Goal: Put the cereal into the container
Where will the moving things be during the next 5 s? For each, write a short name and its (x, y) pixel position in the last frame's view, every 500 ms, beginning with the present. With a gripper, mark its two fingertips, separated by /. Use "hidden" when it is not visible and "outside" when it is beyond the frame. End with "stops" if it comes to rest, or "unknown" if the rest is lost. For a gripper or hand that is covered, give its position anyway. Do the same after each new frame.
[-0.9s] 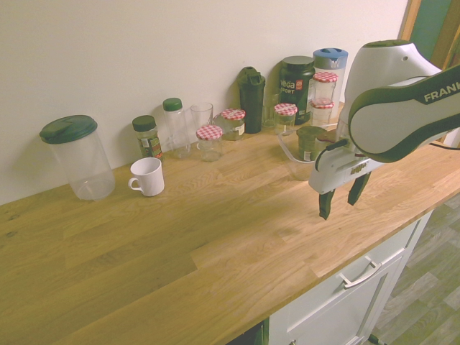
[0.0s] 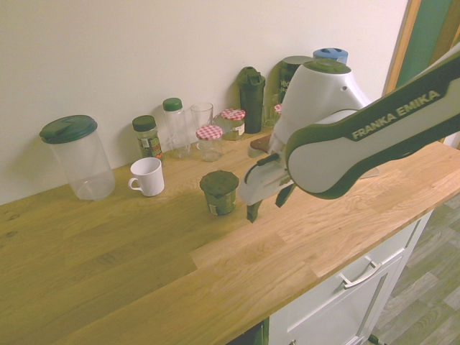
dark cereal cup: (220, 193) (220, 193) (219, 193) (217, 193) (216, 193) (212, 181) (272, 125) (313, 112) (332, 119) (339, 129) (338, 138)
robot gripper: (252, 221)/(278, 206) (223, 221)/(250, 206) (214, 217)/(240, 202) (207, 214)/(233, 199) (208, 212)/(230, 200) (205, 199)/(226, 188) (261, 140)/(284, 132) (303, 125)/(324, 119) (321, 131)/(341, 126) (327, 140)/(347, 136) (326, 148)/(346, 146)

